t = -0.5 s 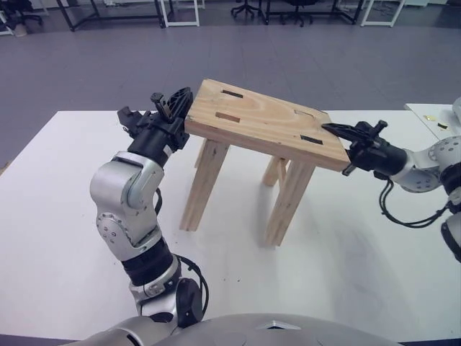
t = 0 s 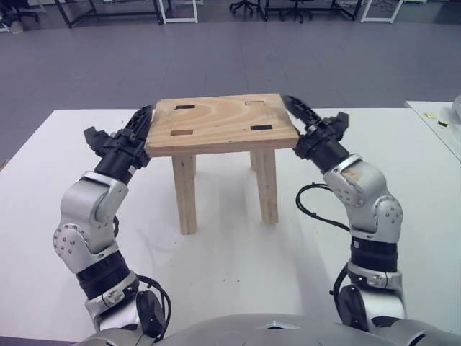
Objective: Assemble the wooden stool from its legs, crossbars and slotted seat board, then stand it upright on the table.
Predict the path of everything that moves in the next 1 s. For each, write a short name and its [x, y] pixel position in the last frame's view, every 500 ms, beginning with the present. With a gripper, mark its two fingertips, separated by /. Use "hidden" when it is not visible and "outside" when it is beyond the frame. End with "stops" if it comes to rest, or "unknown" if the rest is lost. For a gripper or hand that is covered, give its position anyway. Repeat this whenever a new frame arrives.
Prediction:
wooden stool: [223, 148] [247, 154] [247, 154]
left gripper: [151, 106]/[158, 117] [148, 97]/[153, 121] [88, 145]/[140, 141]
right gripper: [282, 96]/[276, 115] [360, 86]/[349, 123] [401, 146]/[347, 142]

